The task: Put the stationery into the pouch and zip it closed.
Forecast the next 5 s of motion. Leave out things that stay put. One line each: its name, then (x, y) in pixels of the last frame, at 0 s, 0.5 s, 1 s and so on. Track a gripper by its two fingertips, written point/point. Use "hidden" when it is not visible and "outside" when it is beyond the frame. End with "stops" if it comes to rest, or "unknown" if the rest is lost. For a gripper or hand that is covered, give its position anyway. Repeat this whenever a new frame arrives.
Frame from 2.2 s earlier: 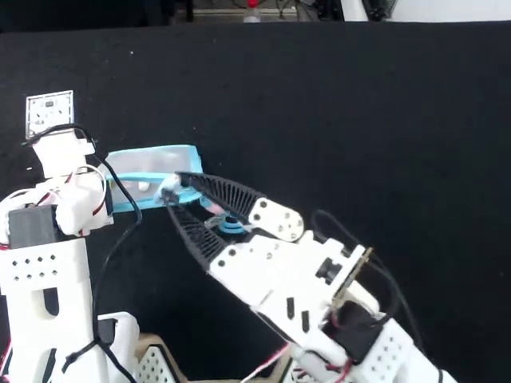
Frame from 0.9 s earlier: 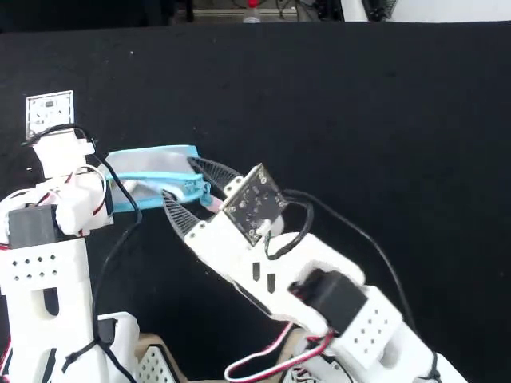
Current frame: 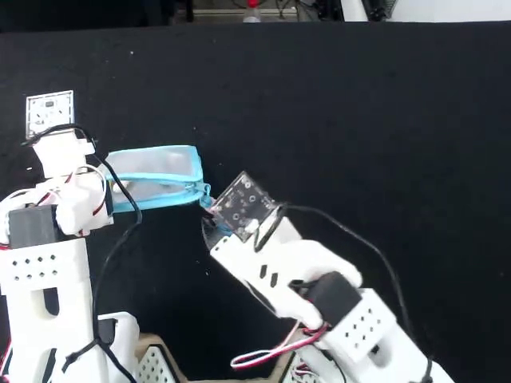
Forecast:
right gripper: (203, 218)/(228, 194) (192, 209)/(222, 176) (204, 199)/(223, 181) (185, 206)/(195, 196) (179, 228)/(186, 215) (183, 229)/(195, 208) (189, 226)/(205, 198) (194, 219)/(210, 198) (194, 203)/(217, 178) (194, 204)/(212, 183) (198, 204)/(209, 192)

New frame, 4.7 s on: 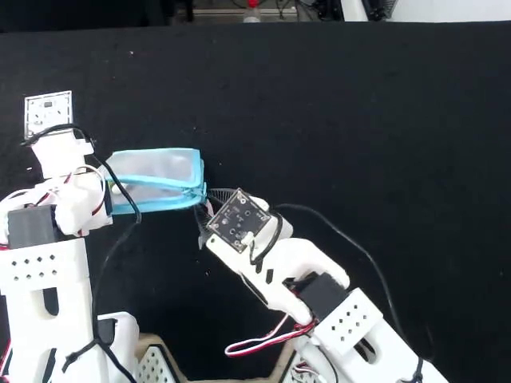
right gripper: (194, 204)/(206, 190) (200, 204)/(211, 194) (199, 202)/(214, 185) (201, 200)/(220, 177) (207, 201)/(231, 172) (193, 215)/(210, 182) (194, 211)/(207, 185) (200, 204)/(211, 185) (205, 199)/(218, 183) (205, 200)/(220, 178) (203, 201)/(221, 167)

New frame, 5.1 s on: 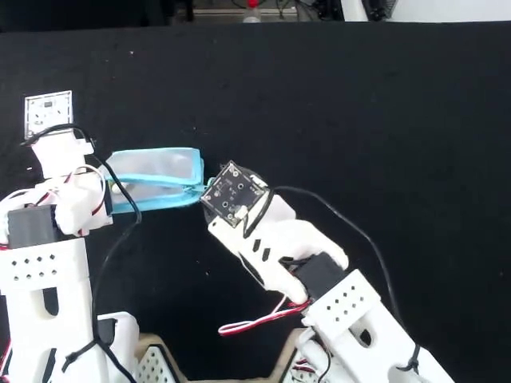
blue-trimmed mesh pouch: (152, 180) (152, 180) (152, 180) (152, 180) (152, 180) (152, 180) (152, 179) (152, 178) (146, 174) (136, 163) (130, 157)
light blue pen: (154, 188) (154, 188) (154, 188) (154, 188) (154, 188) (154, 188) (154, 188) (153, 185) (147, 176) hidden hidden
left gripper: (102, 186)/(109, 186) (102, 186)/(109, 186) (102, 186)/(109, 186) (102, 186)/(109, 186) (102, 186)/(109, 186) (102, 186)/(109, 186) (102, 186)/(109, 186) (100, 184)/(109, 184) (83, 173)/(106, 170) (58, 156)/(87, 150) (47, 160)/(77, 152)
right gripper: (203, 201)/(221, 166) (202, 199)/(221, 164) (203, 197)/(222, 166) (203, 200)/(221, 167) (207, 203)/(226, 173) (208, 203)/(226, 173) (204, 198)/(219, 172) (196, 187)/(204, 168) (186, 167)/(193, 151) (180, 156)/(188, 140) (168, 145)/(175, 132)

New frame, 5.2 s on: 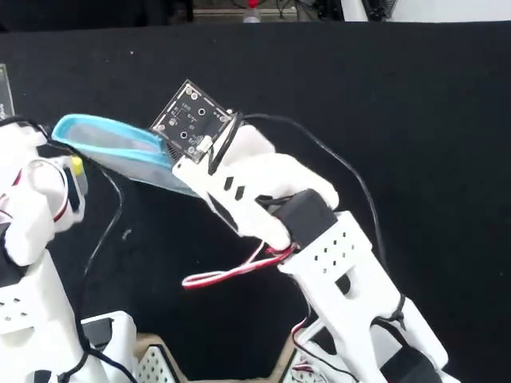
blue-trimmed mesh pouch: (128, 156) (138, 155) (135, 133) (142, 128) (147, 134) (145, 132) (173, 133) (200, 133) (202, 138) (205, 142) (203, 159)
left gripper: (44, 165)/(76, 157) (67, 157)/(98, 156) (75, 126)/(107, 120) (102, 143)/(137, 141) (147, 186)/(186, 191) (149, 168)/(182, 179) (145, 174)/(182, 183) (141, 180)/(182, 187) (149, 158)/(183, 177) (171, 175)/(187, 187) (176, 195)/(187, 205)
right gripper: (161, 140)/(168, 128) (170, 142)/(178, 130) (168, 166)/(177, 151) (174, 155)/(183, 139) (177, 147)/(184, 130) (176, 147)/(184, 130) (174, 148)/(182, 132) (171, 150)/(180, 135) (175, 159)/(184, 144) (185, 169)/(194, 154) (209, 179)/(219, 165)

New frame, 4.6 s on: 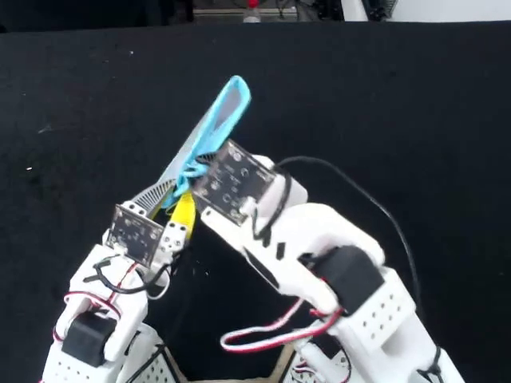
blue-trimmed mesh pouch: (206, 143) (202, 163) (203, 175) (212, 180) (217, 181) (218, 181) (219, 181) (222, 179) stops
light blue pen: hidden (174, 185) (176, 186) (187, 185) (194, 184) (194, 184) (195, 184) hidden hidden hidden hidden
left gripper: (176, 180)/(188, 189) (175, 199)/(186, 208) (177, 207)/(187, 218) (179, 207)/(188, 219) (177, 207)/(187, 218) (176, 206)/(186, 217) (175, 206)/(185, 217) (169, 209)/(177, 216) (161, 204)/(177, 213) (170, 199)/(195, 213) (178, 197)/(202, 209)
right gripper: (188, 172)/(196, 157) (214, 181)/(225, 167) (252, 174)/(265, 162) (290, 156)/(305, 146) (303, 148)/(319, 140) (305, 148)/(321, 140) (308, 147)/(324, 140) (310, 146)/(327, 140) (291, 155)/(304, 147) (286, 157)/(299, 148) (286, 157)/(299, 148)

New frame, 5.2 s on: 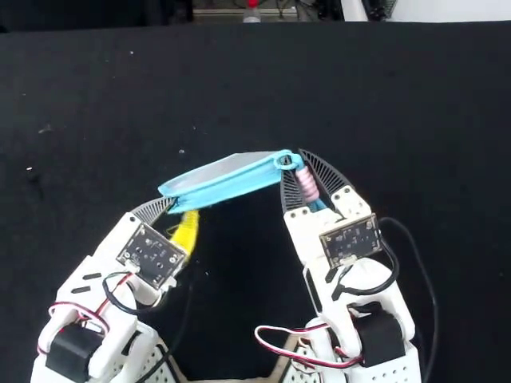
blue-trimmed mesh pouch: (225, 180) (216, 173) (209, 172) (158, 146) (128, 137) (132, 152) (136, 167) (140, 173) stops
light blue pen: hidden hidden hidden hidden hidden hidden (116, 174) (130, 175) (137, 176) stops
left gripper: (178, 197)/(196, 205) (166, 193)/(177, 199) (156, 190)/(166, 195) (117, 176)/(127, 177) (116, 170)/(126, 171) (154, 176)/(164, 178) (192, 182)/(201, 186) (177, 182)/(199, 190) (124, 201)/(146, 206) (99, 232)/(110, 233) (97, 243)/(107, 243)
right gripper: (286, 157)/(299, 148) (291, 155)/(304, 147) (291, 157)/(308, 147) (290, 165)/(323, 149) (290, 172)/(326, 157) (291, 179)/(313, 170) (292, 186)/(301, 183) (291, 190)/(298, 188) (291, 199)/(298, 196) (293, 222)/(300, 220) (289, 235)/(296, 233)

